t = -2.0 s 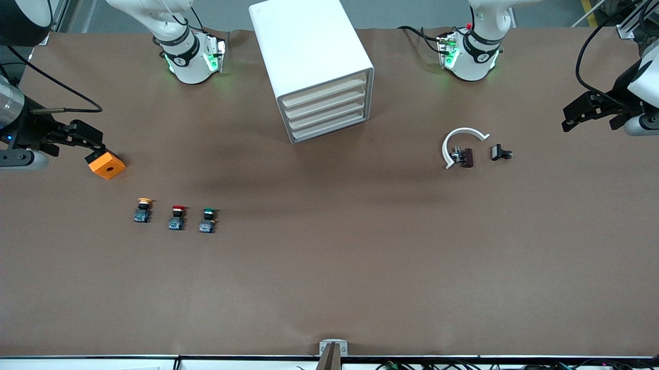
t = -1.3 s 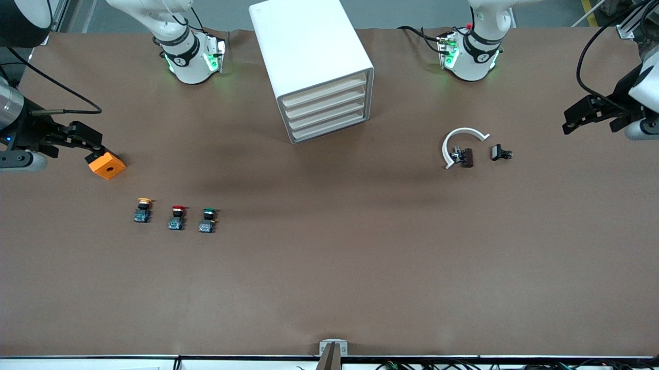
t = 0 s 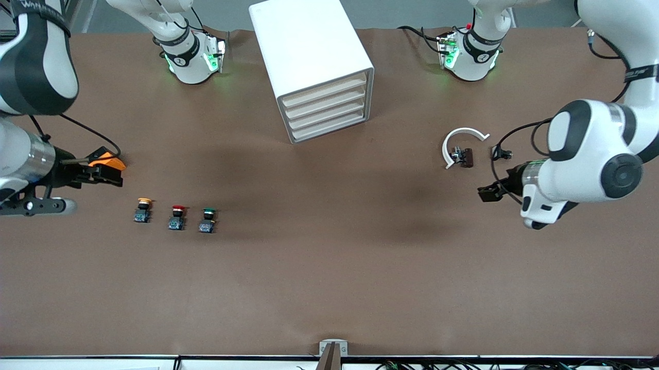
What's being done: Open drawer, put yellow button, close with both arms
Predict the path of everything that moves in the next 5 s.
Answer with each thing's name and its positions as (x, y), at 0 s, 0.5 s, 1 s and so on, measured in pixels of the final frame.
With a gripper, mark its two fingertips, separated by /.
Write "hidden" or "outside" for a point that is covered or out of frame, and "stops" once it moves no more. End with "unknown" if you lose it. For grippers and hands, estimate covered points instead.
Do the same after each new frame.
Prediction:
yellow push button: (143, 211) (143, 211) (143, 211) (143, 211) (143, 211) (143, 211) (143, 211) (142, 211) (141, 210) (144, 196) (164, 166)
white cabinet drawer: (315, 53) (315, 53) (315, 53) (315, 53) (315, 53) (315, 53) (315, 53) (315, 53) (315, 53) (320, 68) (331, 100)
robot's left gripper: (481, 189)/(507, 171) (441, 188)/(459, 162) (414, 176)/(420, 147) (397, 167)/(400, 138) (375, 148)/(377, 121) (362, 122)/(360, 97) (351, 109)/(349, 90) (341, 97)/(340, 83) (335, 91)/(334, 82) (337, 98)/(336, 94) (355, 129)/(354, 125)
robot's right gripper: (86, 188)/(123, 186) (99, 213)/(132, 212) (111, 220)/(142, 219) (113, 220)/(143, 220) (123, 217)/(151, 217) (126, 214)/(153, 214) (131, 214)/(156, 213) (135, 213)/(149, 213) (137, 214)/(150, 214) (139, 199)/(152, 200) (157, 169)/(171, 173)

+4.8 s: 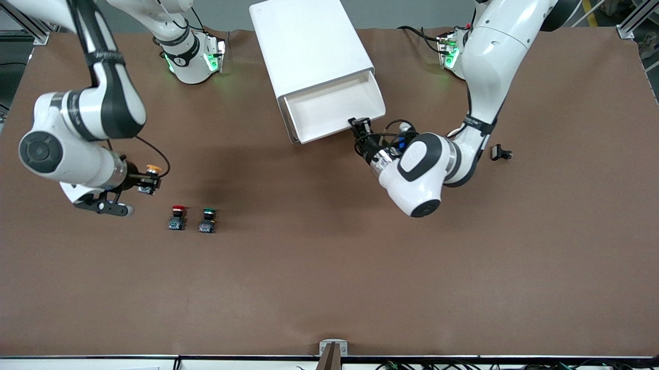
yellow push button: (150, 180) (201, 137) (268, 106) (312, 109) (330, 117) (336, 121) stops
white cabinet drawer: (329, 95) (334, 108) stops
robot's left gripper: (351, 122)/(350, 118) (357, 134)/(356, 131) (367, 157)/(365, 140) (426, 207)/(423, 176) (503, 228)/(508, 194) (541, 221)/(559, 189) (584, 194)/(616, 173) (583, 189)/(620, 174) (540, 189)/(577, 180) (468, 184)/(502, 183) (418, 167)/(451, 167)
robot's right gripper: (146, 182)/(160, 185) (193, 139)/(207, 146) (261, 100)/(273, 111) (309, 104)/(318, 116) (322, 116)/(329, 127) (328, 118)/(336, 129) (333, 116)/(340, 128) (332, 115)/(341, 130) (329, 110)/(345, 136) (307, 108)/(326, 135) (227, 99)/(260, 117)

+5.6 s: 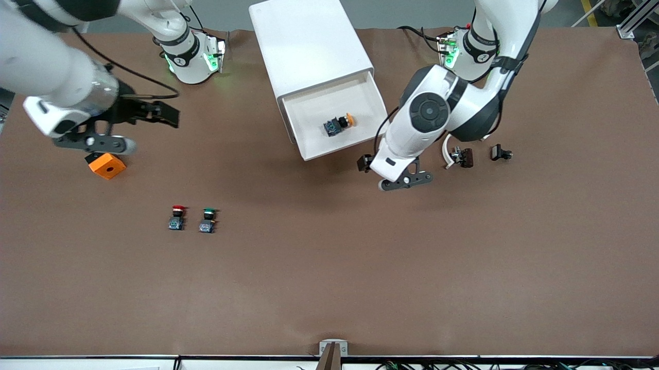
yellow push button: (339, 124) (333, 112) (328, 99) hidden hidden hidden hidden hidden hidden hidden hidden
white cabinet drawer: (335, 111) (330, 97) (325, 84) (320, 70) (316, 55) stops
robot's left gripper: (366, 168)/(396, 162) (342, 151)/(370, 142) (332, 127)/(360, 119) (319, 107)/(347, 97) (318, 101)/(344, 91) (343, 142)/(369, 127) (417, 198)/(442, 177) (476, 214)/(501, 191) (544, 198)/(577, 178) (595, 157)/(641, 146) (587, 133)/(632, 127)
robot's right gripper: (136, 124)/(175, 127) (75, 145)/(113, 143) (63, 141)/(102, 139) (59, 130)/(99, 130) (60, 128)/(100, 128) (49, 132)/(90, 133) (50, 137)/(91, 138) (54, 139)/(95, 139) (53, 139)/(94, 140) (47, 139)/(88, 140) (45, 139)/(86, 140)

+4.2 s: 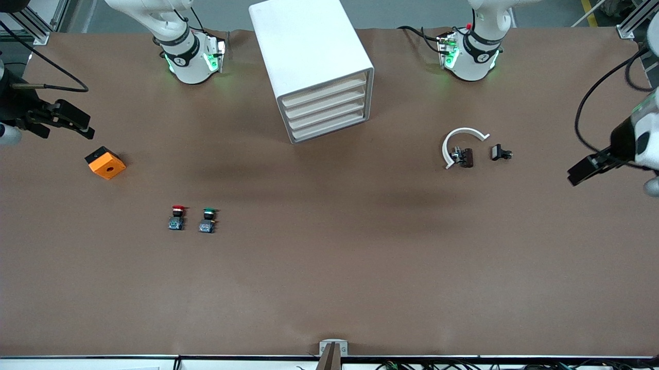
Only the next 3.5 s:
robot's left gripper: (573, 181)/(612, 165) (596, 142)/(642, 135) (585, 131)/(630, 125) (573, 132)/(617, 128) (557, 131)/(600, 129) stops

